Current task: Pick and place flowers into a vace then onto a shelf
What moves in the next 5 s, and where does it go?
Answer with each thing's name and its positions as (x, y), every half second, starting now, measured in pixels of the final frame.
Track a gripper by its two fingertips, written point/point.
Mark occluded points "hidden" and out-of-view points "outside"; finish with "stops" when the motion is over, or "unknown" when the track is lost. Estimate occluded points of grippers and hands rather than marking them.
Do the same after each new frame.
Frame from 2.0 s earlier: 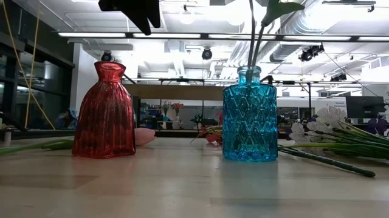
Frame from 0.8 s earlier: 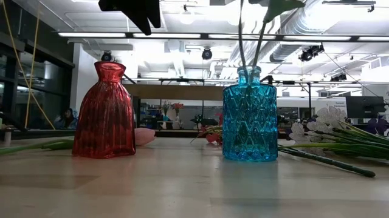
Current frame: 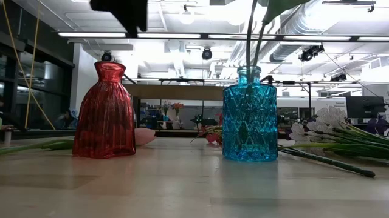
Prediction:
red glass vase: (106, 113) (106, 113) (106, 113) (106, 113) (124, 114) (128, 114) stops
yellow flower: (56, 142) (56, 142) (56, 142) (56, 142) (56, 142) (56, 142) (56, 142) (53, 121) (49, 95) (77, 33) (115, 5)
robot's left gripper: (139, 45)/(149, 39) (65, 69)/(80, 68) (41, 102)/(59, 102) (41, 134)/(59, 134) (38, 144)/(55, 144) (41, 145)/(59, 145) (34, 166)/(51, 168) (28, 165)/(29, 165) (31, 115)/(32, 115) (99, 36)/(100, 36) outside

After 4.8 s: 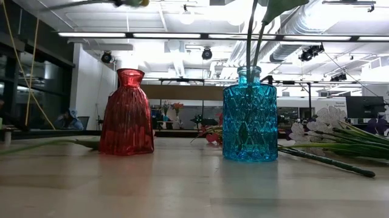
yellow flower: (103, 3) (131, 9) (151, 14) (153, 17) (149, 25) (145, 40) (154, 46) (157, 45) stops
robot's left gripper: (125, 13)/(126, 13) outside outside outside (165, 6)/(166, 6) (163, 23)/(163, 23) (149, 42)/(163, 35) (132, 43)/(153, 33) (63, 56)/(79, 52) (19, 115)/(37, 113) outside/(19, 141)

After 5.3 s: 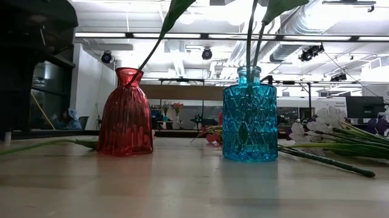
pink tulip: (84, 144) (84, 144) (82, 144) (77, 143) (62, 100) (72, 49) (101, 12) hidden hidden (120, 8) (128, 16)
robot's left gripper: (13, 141)/(34, 137) (58, 137)/(75, 136) (43, 172)/(61, 171) (41, 171)/(43, 171) (16, 122)/(18, 122) (13, 24)/(15, 24) (57, 3)/(59, 2) outside outside outside outside

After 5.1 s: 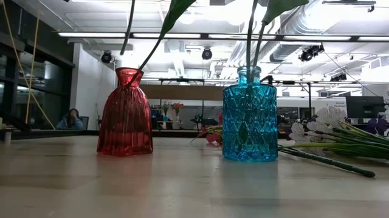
pink tulip: (130, 18) (137, 22) (142, 29) (146, 34) (153, 38) (170, 43) stops
robot's left gripper: outside outside (155, 4)/(156, 3) (156, 22)/(157, 21) (152, 34)/(157, 31) (151, 34)/(156, 31) (143, 23)/(149, 19) outside outside outside outside

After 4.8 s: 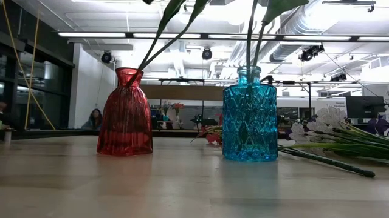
pink tulip: (170, 43) (170, 43) (170, 43) (170, 43) (174, 41) (176, 40) (177, 37) (173, 36) (165, 38) (158, 39) (151, 40)
robot's left gripper: outside outside outside outside (221, 10)/(223, 3) (221, 8)/(223, 1) (223, 10)/(223, 8) (223, 10)/(223, 8) (222, 9)/(222, 7) outside outside

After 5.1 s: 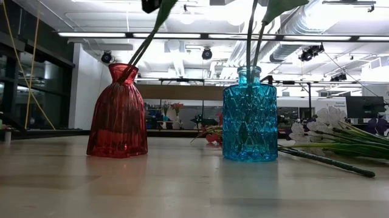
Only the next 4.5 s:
robot's left gripper: outside (180, 5)/outside (175, 11)/(176, 5) (172, 6)/(174, 1) (164, 9)/(166, 3) (161, 6)/(163, 1) (162, 11)/(164, 6) (153, 11)/(155, 6) (146, 19)/(148, 14) (129, 16)/(132, 11)

